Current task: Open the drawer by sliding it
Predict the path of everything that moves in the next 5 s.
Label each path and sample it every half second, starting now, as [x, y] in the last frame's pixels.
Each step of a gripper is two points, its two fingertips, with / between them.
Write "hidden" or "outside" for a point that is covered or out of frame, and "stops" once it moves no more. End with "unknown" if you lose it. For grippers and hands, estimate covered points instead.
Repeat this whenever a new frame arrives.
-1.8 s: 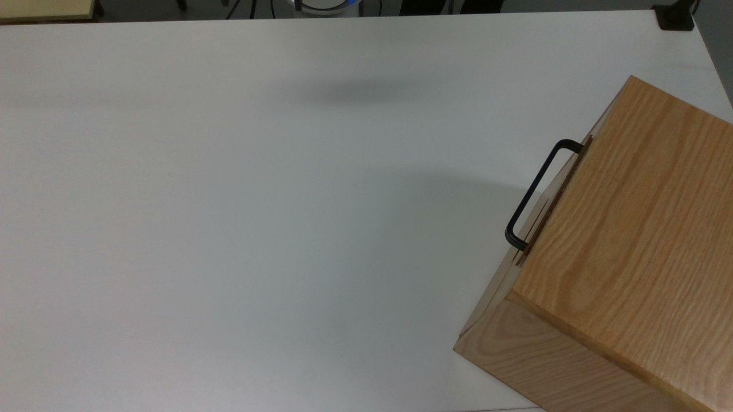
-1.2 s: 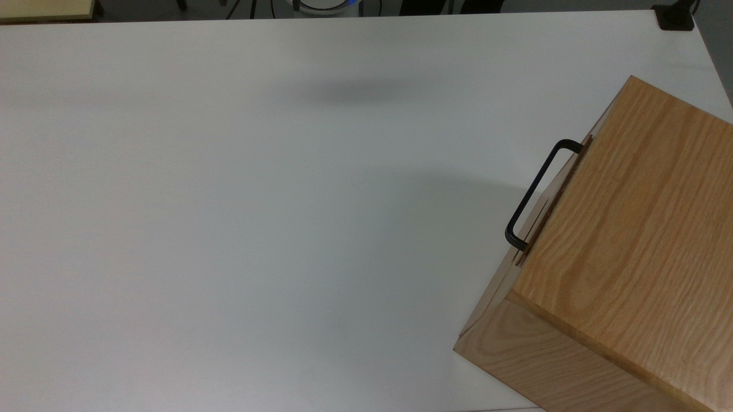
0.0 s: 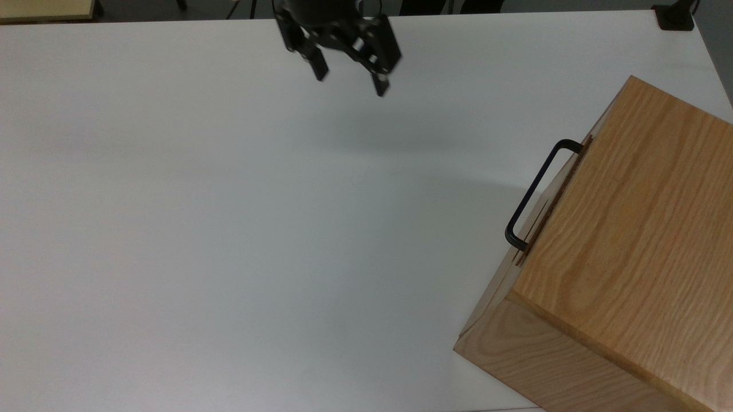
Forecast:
gripper: [324, 78]/[379, 91] [397, 123]/[455, 136] [458, 158]/[517, 167] [514, 191]/[559, 193] [531, 204]/[541, 205] [531, 203]/[541, 203] [535, 198]/[551, 199] [540, 196]/[548, 197] [533, 193]/[545, 193] [528, 185]/[537, 186] [528, 181]/[529, 181]

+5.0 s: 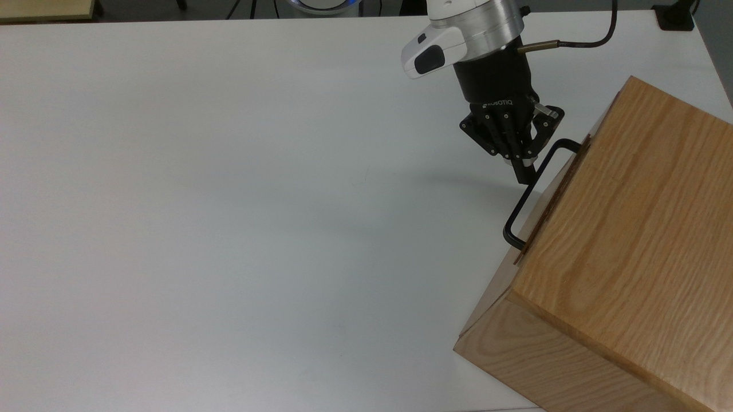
wooden drawer with black handle: [628, 246] [630, 247] [630, 247] [630, 247] [630, 247] [629, 247] [628, 246] [595, 228] [543, 201] [491, 173] [474, 164]
gripper: [529, 181]/[529, 181] [512, 184]/[529, 186] [514, 183]/[531, 185] [507, 171]/[530, 172] [507, 176]/[536, 178] [516, 185]/[543, 187] [531, 187]/[540, 187] [507, 175]/[516, 175] [453, 147]/[461, 148] [398, 121]/[405, 123] [326, 78]/[347, 86]

